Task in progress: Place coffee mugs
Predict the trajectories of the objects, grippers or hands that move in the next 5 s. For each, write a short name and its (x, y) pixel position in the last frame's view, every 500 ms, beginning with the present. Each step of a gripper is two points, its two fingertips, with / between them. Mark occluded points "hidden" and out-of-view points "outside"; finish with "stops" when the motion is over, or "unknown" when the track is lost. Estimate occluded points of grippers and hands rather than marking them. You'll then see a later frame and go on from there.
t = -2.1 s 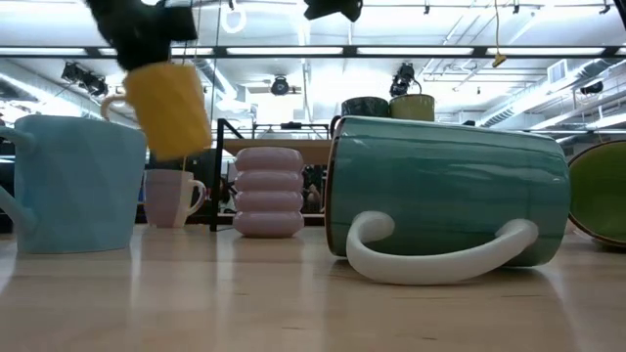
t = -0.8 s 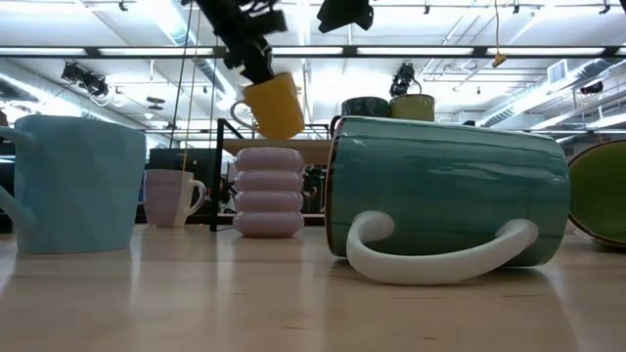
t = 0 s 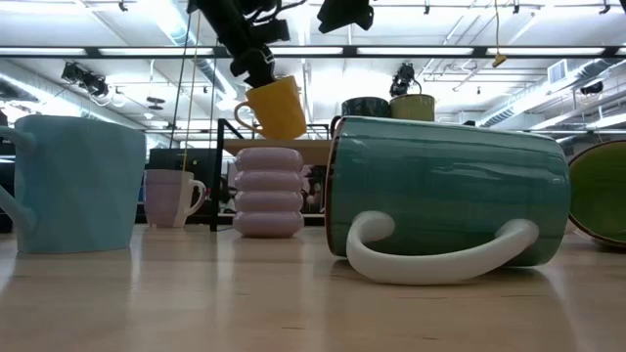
yellow mug: (276, 109) (274, 107) (290, 111) (299, 113) (299, 113) (299, 113) (299, 113) (301, 114) (303, 114) (308, 118) (314, 122)
robot's left gripper: (283, 102)/(283, 103) (287, 99)/(286, 101) (294, 91)/(294, 93) (292, 81)/(293, 84) (266, 20)/(267, 15) outside (208, 2)/outside (214, 30)/(206, 16) (217, 27)/(209, 12) (218, 25)/(210, 10) (221, 21)/(214, 5)
robot's right gripper: (320, 18)/(321, 30) (320, 19)/(321, 30) (321, 19)/(322, 30) (321, 19)/(322, 30) (320, 19)/(319, 28) (306, 21)/(305, 25) (307, 57)/(307, 60) (306, 74)/(304, 78) (303, 100)/(303, 101) (302, 102)/(302, 102) (313, 111)/(313, 111)

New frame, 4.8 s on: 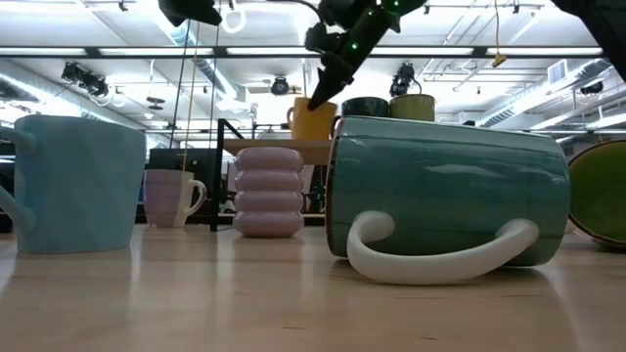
robot's left gripper: (221, 21)/(214, 5) (221, 21)/(214, 5) (221, 21)/(214, 5) (221, 21)/(214, 5) (221, 21)/(214, 5) (221, 21)/(214, 5) (222, 22)/(215, 7) (224, 64)/(222, 53) (196, 112)/(199, 110) (171, 129)/(168, 127) (168, 163)/(164, 165)
robot's right gripper: (308, 107)/(309, 107) (314, 112)/(315, 112) (315, 112)/(315, 112) (316, 111)/(317, 112) (316, 111)/(317, 112) (310, 96)/(311, 96) (318, 43)/(318, 47) (345, 14)/(341, 22) outside/(337, 0) (345, 12)/(339, 23) (339, 9)/(333, 20)

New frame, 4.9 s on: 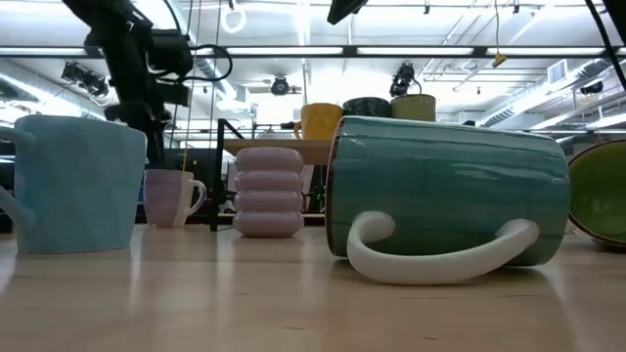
robot's left gripper: (164, 162)/(160, 164) (169, 166)/(166, 169) (169, 169)/(167, 172) (166, 182)/(166, 183) (169, 182)/(171, 181) (178, 180)/(183, 178) (180, 179)/(187, 176) (185, 175)/(199, 168) (193, 134)/(201, 128) (151, 143)/(142, 140) (155, 162)/(142, 163)

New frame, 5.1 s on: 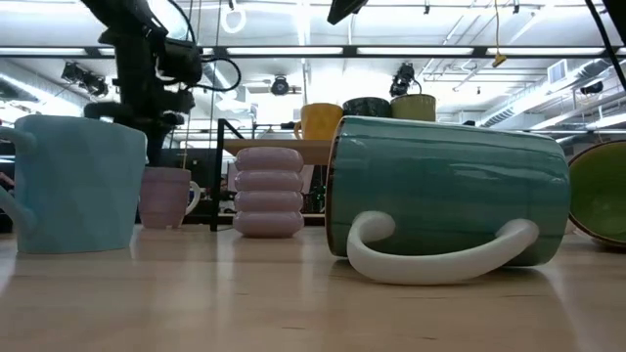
lilac mug with white handle: (165, 198) (159, 197) (151, 194) (144, 194) (148, 166) (164, 96) (212, 82) (245, 102) (254, 114) (260, 116) (265, 119)
robot's left gripper: (155, 167)/(142, 168) (139, 184)/(127, 187) (135, 186)/(134, 186) (138, 187)/(138, 187) (141, 163)/(142, 163) (173, 81)/(174, 81) (221, 61)/(222, 60) (253, 93)/(254, 92) (265, 102)/(267, 100) (268, 102)/(269, 101) (272, 108)/(274, 107)
robot's right gripper: (339, 9)/(334, 20) (339, 9)/(333, 20) (347, 7)/(341, 18) outside/(357, 12) (375, 1)/(367, 12) (384, 5)/(377, 14) stops

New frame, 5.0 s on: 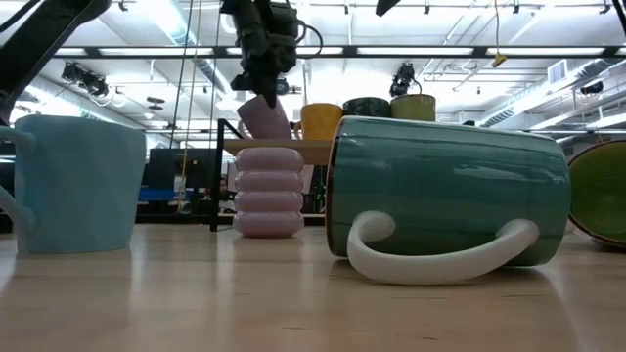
lilac mug with white handle: (265, 119) (270, 120) (273, 120) (276, 120) (279, 120) (278, 120) (269, 120) (265, 120) (265, 120) (268, 120) (273, 121)
robot's left gripper: (272, 108)/(274, 107) (276, 108)/(279, 106) (281, 108)/(286, 104) (285, 107)/(291, 102) (284, 107)/(289, 102) (277, 109)/(282, 104) (277, 108)/(277, 107) (269, 109)/(270, 109) stops

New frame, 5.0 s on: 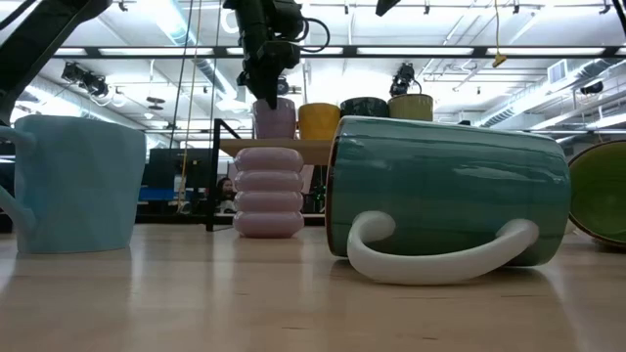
robot's left gripper: (269, 111)/(274, 107) (270, 104)/(275, 100) (266, 60)/(270, 54) outside (143, 36)/(144, 20) outside outside outside outside outside outside/(22, 171)
robot's right gripper: (385, 5)/(380, 14) (385, 5)/(380, 14) outside/(379, 8) outside outside outside stops

